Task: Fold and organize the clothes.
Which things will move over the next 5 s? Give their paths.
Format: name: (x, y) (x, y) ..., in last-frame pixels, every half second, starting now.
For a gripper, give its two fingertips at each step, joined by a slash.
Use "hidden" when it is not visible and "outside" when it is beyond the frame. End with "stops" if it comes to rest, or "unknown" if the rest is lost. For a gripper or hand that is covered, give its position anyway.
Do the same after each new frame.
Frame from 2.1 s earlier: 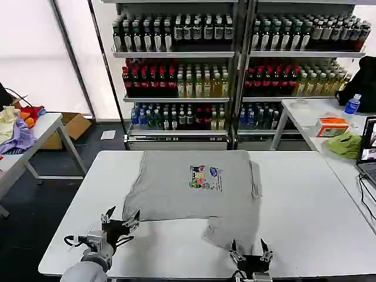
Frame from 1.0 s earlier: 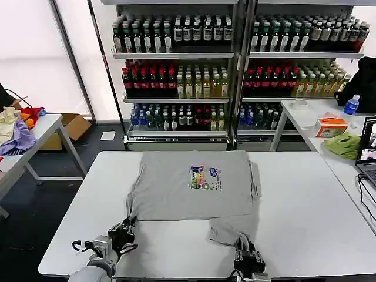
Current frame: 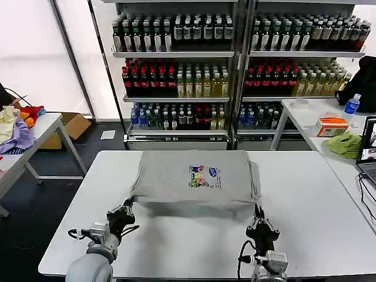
gray printed shirt: (196, 181) (196, 175) (196, 172) (196, 171) (196, 171) (196, 171) (196, 171) (196, 171) (195, 171) (194, 173) (194, 175)
robot's left gripper: (134, 197)/(134, 197) (137, 184)/(137, 184) (141, 176)/(141, 176) (132, 172)/(149, 173) (131, 170)/(148, 171) (125, 171)/(142, 172) (126, 180)/(144, 181) (125, 183)/(143, 184) (135, 187)/(135, 187) stops
robot's right gripper: (257, 196)/(257, 196) (254, 180)/(254, 180) (247, 169)/(247, 169) (235, 165)/(254, 164) (234, 165)/(253, 165) (239, 166)/(259, 167) (251, 179)/(271, 180) (249, 185)/(268, 187) (251, 191)/(251, 191) (248, 195)/(248, 195) (248, 191)/(248, 191)

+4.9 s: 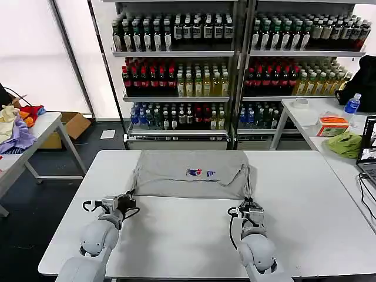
gray printed shirt: (193, 174) (195, 180) (199, 197) (200, 211) (199, 215) stops
robot's left gripper: (135, 190)/(135, 190) (131, 191)/(132, 191) (128, 219)/(129, 219) (120, 237)/(142, 241) (126, 231)/(149, 235) (128, 202)/(151, 206) (136, 178)/(155, 183) (137, 172)/(154, 176) (133, 174)/(149, 177) (132, 177)/(148, 179) (136, 180)/(144, 181)
robot's right gripper: (248, 193)/(248, 193) (253, 196)/(253, 196) (267, 224)/(267, 224) (258, 240)/(283, 240) (266, 237)/(293, 239) (268, 196)/(293, 198) (252, 167)/(273, 168) (242, 158)/(259, 159) (233, 158)/(250, 159) (231, 160)/(247, 160) (234, 165)/(243, 165)

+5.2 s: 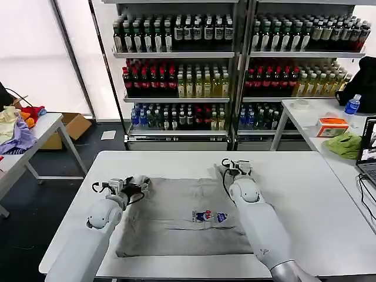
gray printed shirt: (199, 215) (198, 215) (195, 213) (194, 214) (193, 214) (193, 220) (193, 225) (193, 227) stops
robot's left gripper: (141, 182)/(141, 182) (142, 183)/(142, 183) (143, 181)/(143, 181) (140, 172)/(140, 172) (135, 176)/(135, 176) (136, 189)/(136, 189) (134, 202)/(134, 202) (131, 208)/(131, 208) (122, 213)/(141, 217) (115, 212)/(135, 216) (113, 209)/(134, 212)
robot's right gripper: (238, 168)/(238, 168) (239, 172)/(239, 172) (240, 169)/(240, 169) (241, 158)/(241, 158) (245, 160)/(245, 160) (253, 181)/(253, 181) (258, 202)/(258, 202) (256, 213)/(256, 213) (243, 218)/(264, 219) (251, 220)/(272, 220) (255, 211)/(277, 211)

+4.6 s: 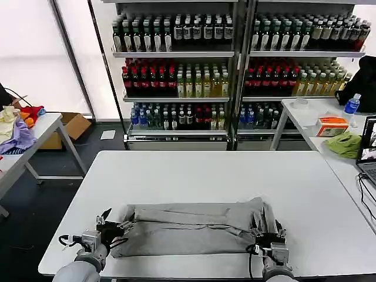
gray printed shirt: (193, 229) (193, 229) (193, 229) (193, 229) (189, 228) (138, 221) (135, 220) (144, 220) (148, 220) (150, 220) (152, 221)
robot's left gripper: (115, 210)/(135, 214) (114, 209)/(135, 212) (119, 211)/(139, 211) (132, 217)/(132, 217) (128, 221)/(128, 221) (87, 207)/(87, 207) (69, 191)/(69, 191) (125, 199)/(125, 199) (151, 197)/(151, 197) (167, 197)/(167, 197) (177, 198)/(177, 198)
robot's right gripper: (253, 218)/(275, 218) (255, 208)/(278, 209) (256, 199)/(280, 199) (259, 194)/(283, 195) (261, 192)/(286, 193) (258, 188)/(282, 189) (260, 187)/(285, 189) (266, 194)/(290, 196) (269, 197)/(294, 200) (268, 200)/(293, 203) (268, 202)/(292, 204)

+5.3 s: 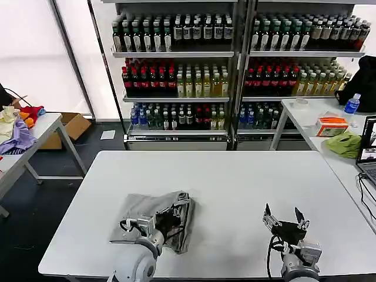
gray printed shirt: (154, 221) (156, 222) (157, 223) (157, 223) (157, 223) (158, 223) (158, 223) (143, 218) (109, 209) (83, 202) (113, 203)
robot's left gripper: (182, 203)/(182, 203) (178, 207)/(197, 211) (195, 203)/(214, 206) (139, 192)/(158, 194) (122, 199)/(141, 201) (124, 207)/(140, 208) (133, 212)/(134, 212) (132, 211)/(132, 211) (74, 194)/(74, 194) (54, 187)/(54, 187) (121, 186)/(121, 186)
robot's right gripper: (267, 203)/(292, 206) (266, 201)/(290, 204) (266, 199)/(291, 201) (257, 195)/(281, 197) (255, 195)/(279, 197) (252, 197)/(276, 198) (250, 197)/(273, 198) (252, 193)/(275, 195) (248, 190)/(271, 192) (253, 192)/(276, 195) (262, 197)/(286, 201)

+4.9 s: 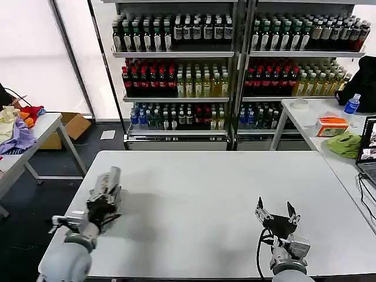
gray printed shirt: (105, 202) (147, 207) (163, 212) (166, 213) (166, 213) (166, 213) (173, 212) (200, 206) (218, 200) stops
robot's left gripper: (106, 187)/(106, 187) (165, 191)/(174, 193) (179, 192)/(199, 196) (153, 182)/(174, 185) (113, 178)/(134, 179) (102, 180)/(123, 180) (100, 182)/(122, 182) (105, 185)/(126, 184) (108, 186)/(130, 186) (111, 189)/(133, 189) (112, 192)/(133, 191)
robot's right gripper: (260, 196)/(284, 199) (264, 200)/(289, 204) (256, 203)/(279, 206) (227, 205)/(248, 207) (197, 205)/(216, 206) (194, 208)/(194, 208) (197, 206)/(197, 206) (227, 199)/(227, 199) (240, 190)/(259, 189) (234, 189)/(254, 186) (226, 200)/(246, 199)

